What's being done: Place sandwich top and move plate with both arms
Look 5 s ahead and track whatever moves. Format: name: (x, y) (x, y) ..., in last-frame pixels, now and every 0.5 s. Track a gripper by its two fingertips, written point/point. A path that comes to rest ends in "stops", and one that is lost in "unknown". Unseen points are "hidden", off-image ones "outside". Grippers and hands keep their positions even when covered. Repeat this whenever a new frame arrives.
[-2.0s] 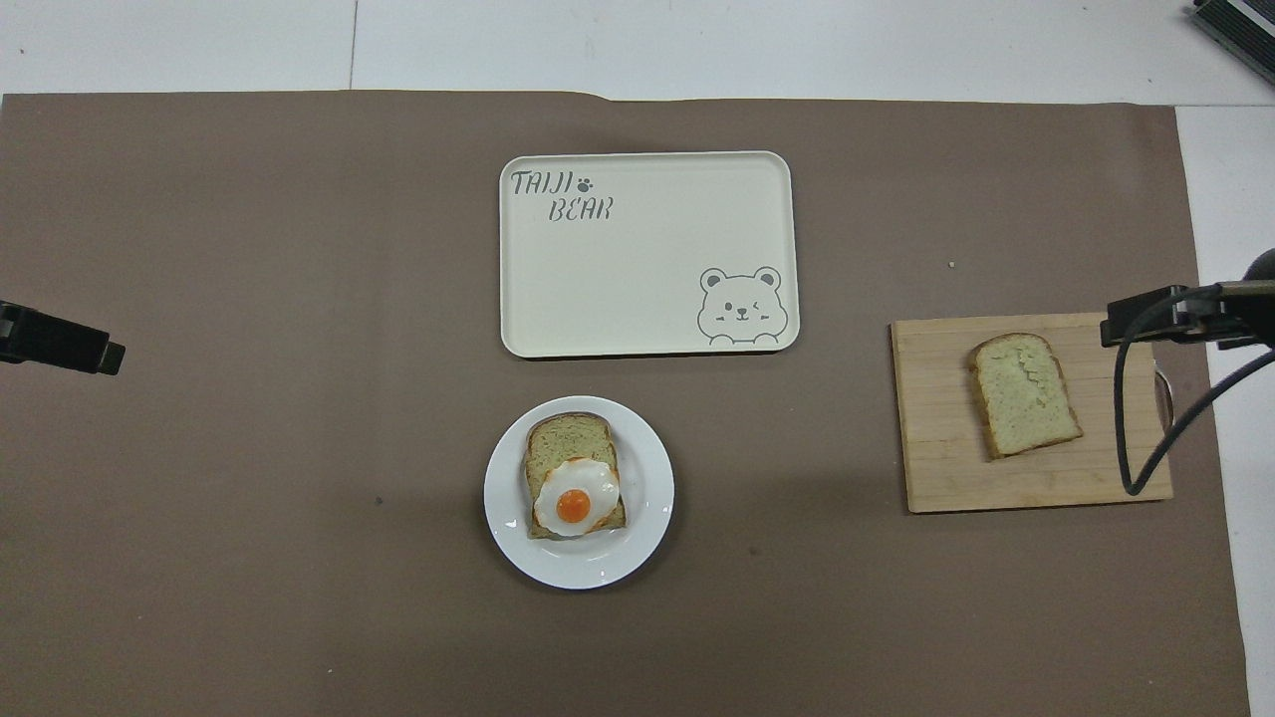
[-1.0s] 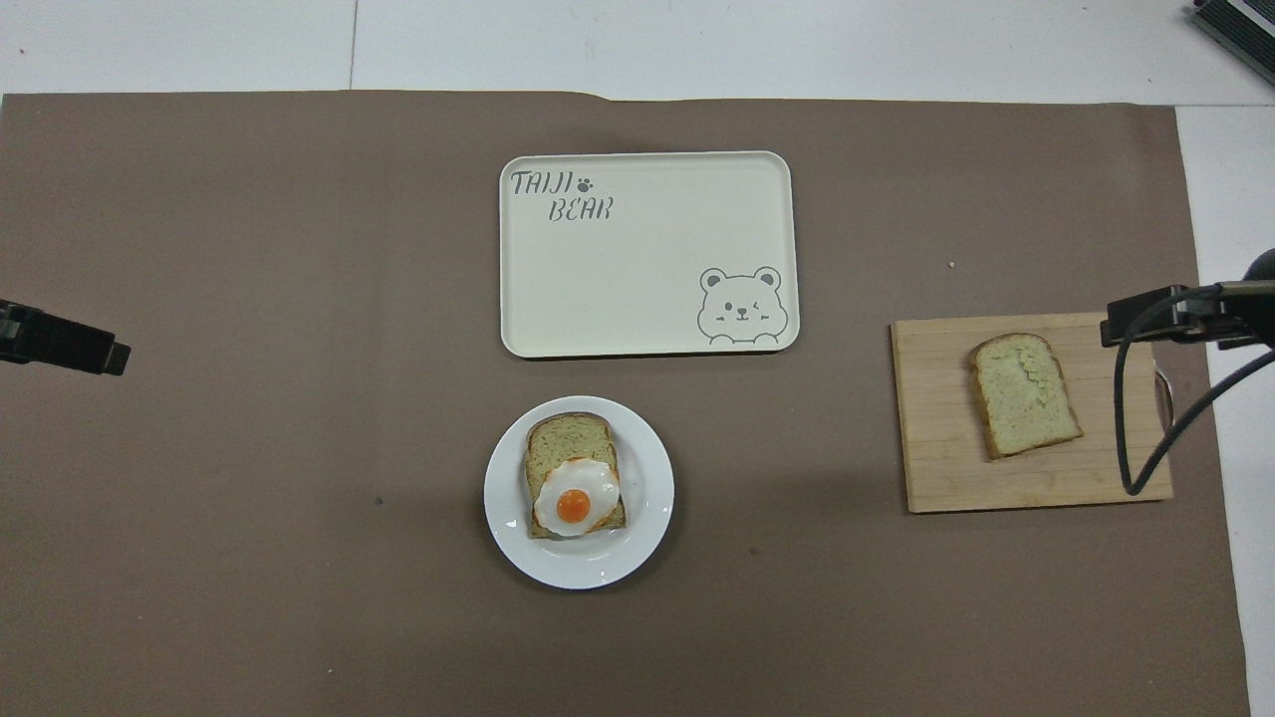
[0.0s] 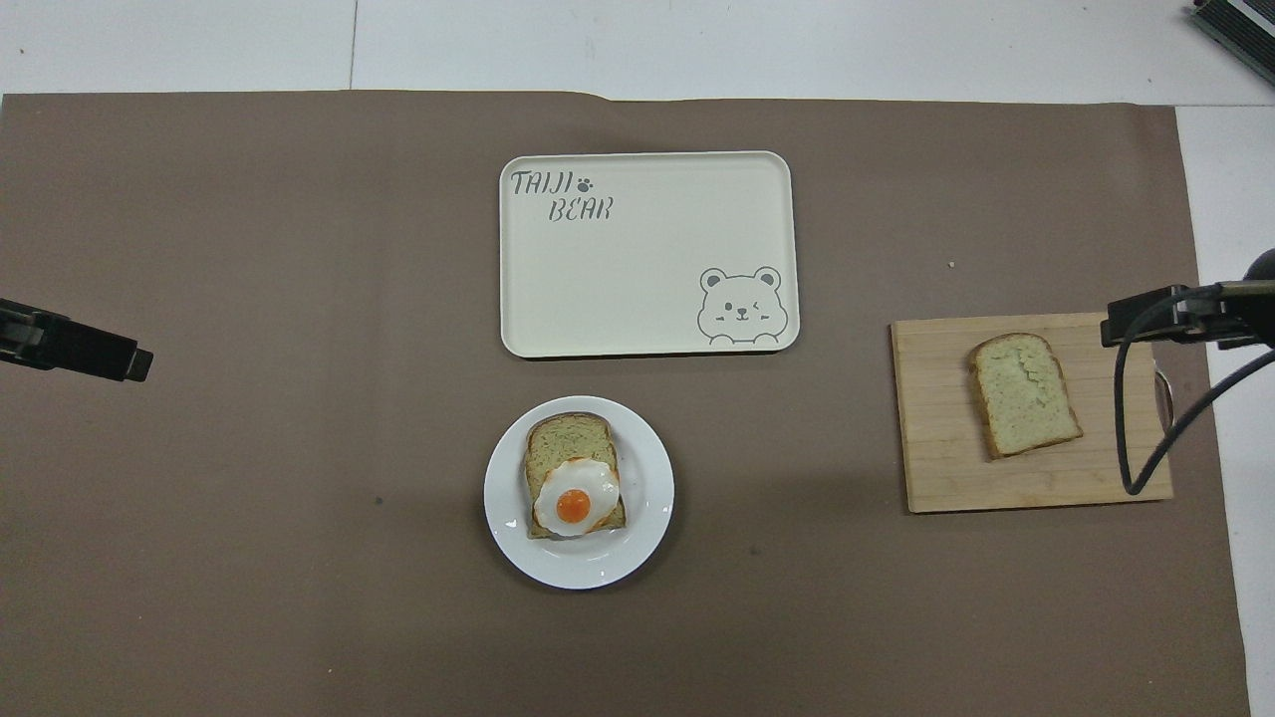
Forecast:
robot's left gripper: (135, 365)/(22, 339) (155, 366)/(47, 341) (171, 374)/(66, 349) stops
robot's right gripper: (1210, 343)/(1104, 339) (1209, 347)/(1103, 343) (1207, 351)/(1101, 347) (1215, 353)/(1111, 350) (1232, 351)/(1135, 355) (1173, 360)/(1090, 370) (1131, 376)/(1059, 389) (1093, 391)/(1041, 400) (1057, 399)/(1024, 405) (1046, 401)/(1039, 402) (1048, 397)/(1043, 398)

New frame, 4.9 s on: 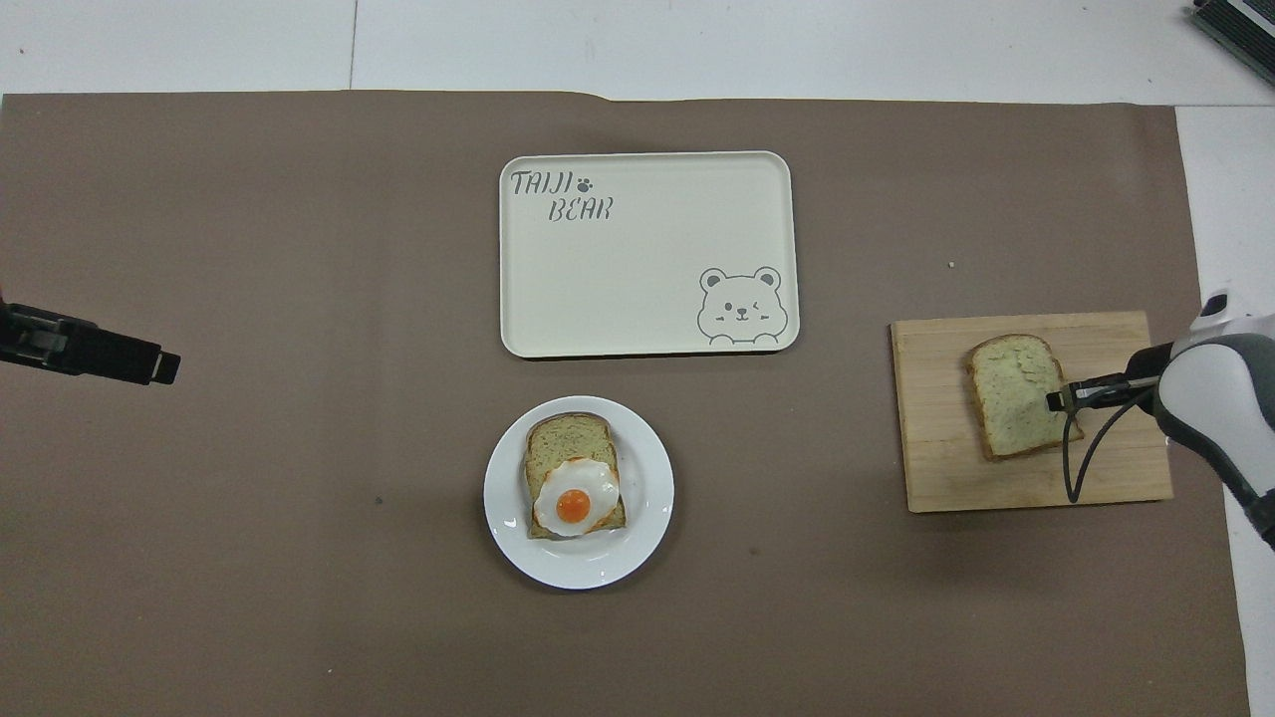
plain bread slice: (1020, 396) (1013, 375) (990, 346) (947, 321) (881, 328) (687, 361) (583, 455) (571, 484) stops
robot's left gripper: (164, 367)/(59, 344) (164, 367)/(59, 343) (164, 367)/(59, 343) (163, 366)/(58, 343) (163, 365)/(58, 342) (163, 365)/(58, 342) (163, 366)/(58, 343) (166, 378)/(62, 355) (191, 382)/(93, 361) (285, 386)/(207, 377) (374, 418)/(318, 414)
robot's right gripper: (1046, 402)/(1041, 403) (1043, 378)/(1039, 378) (1024, 345)/(1020, 344) (947, 332)/(943, 332) (806, 342)/(802, 343) (677, 388)/(672, 389) (601, 474)/(596, 475) (607, 491)/(602, 492) (629, 473)/(575, 467) (657, 411)/(591, 403) (749, 308)/(682, 298)

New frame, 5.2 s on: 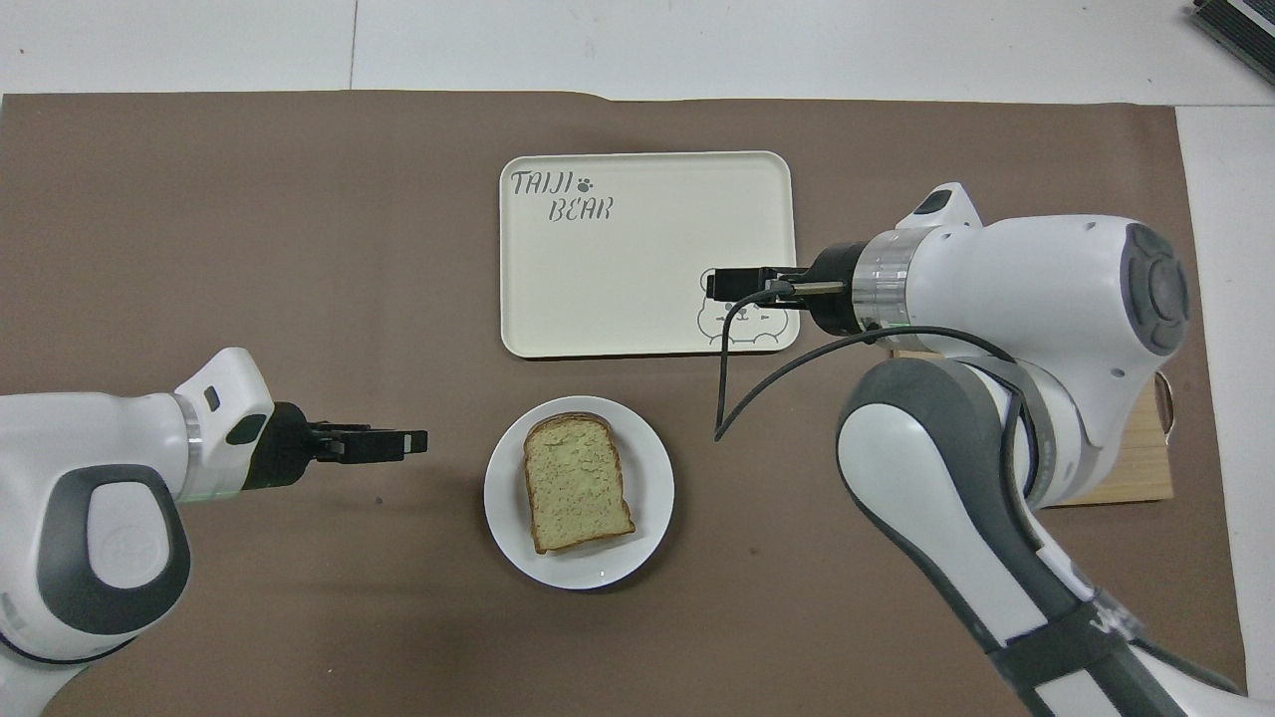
plain bread slice: (576, 486) (576, 486) (576, 486) (576, 486) (576, 486) (582, 484) (596, 462) (610, 386) (623, 274) (640, 242) (652, 241)
white round plate: (578, 492) (578, 492) (578, 492) (578, 492) (578, 492) (583, 491) (593, 472) (603, 398) (616, 288) (633, 257) (646, 257)
bread slice with fried egg: (574, 476) (574, 476) (574, 476) (574, 476) (574, 476) (578, 475) (587, 456) (596, 385) (606, 277) (622, 247) (635, 247)
robot's left gripper: (422, 438)/(369, 432) (460, 452)/(406, 445) (464, 451)/(409, 444) (497, 455)/(441, 449) (501, 471)/(467, 468) (509, 472)/(503, 471) (511, 466)/(506, 465) (521, 383)/(519, 383) (529, 268)/(527, 270) (546, 245)/(543, 246) (568, 257)/(566, 258)
robot's right gripper: (787, 291)/(716, 287) (917, 291)/(833, 304) (1050, 336)/(958, 338) (1150, 344)/(1048, 343) (1158, 331)/(1057, 330) (1164, 327)/(1063, 329) (1166, 327)/(1065, 329) (1165, 341)/(1064, 343) stops

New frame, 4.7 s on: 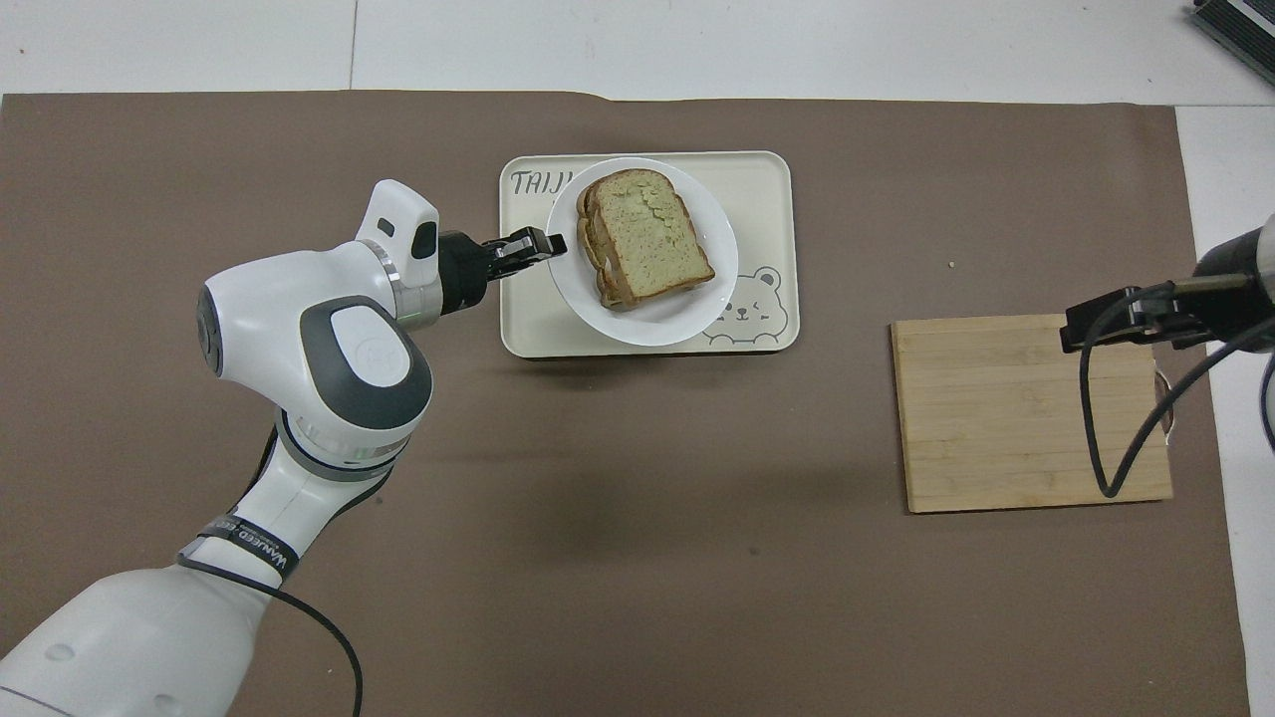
robot's left gripper: (558, 241)/(556, 242) (572, 264)/(570, 265) (591, 252)/(577, 258) (597, 231)/(544, 248) (520, 214)/(465, 233) (394, 253)/(321, 260) (289, 293)/(195, 283) (218, 311)/(112, 297) (130, 296)/(14, 282) (117, 290)/outside (113, 291)/outside

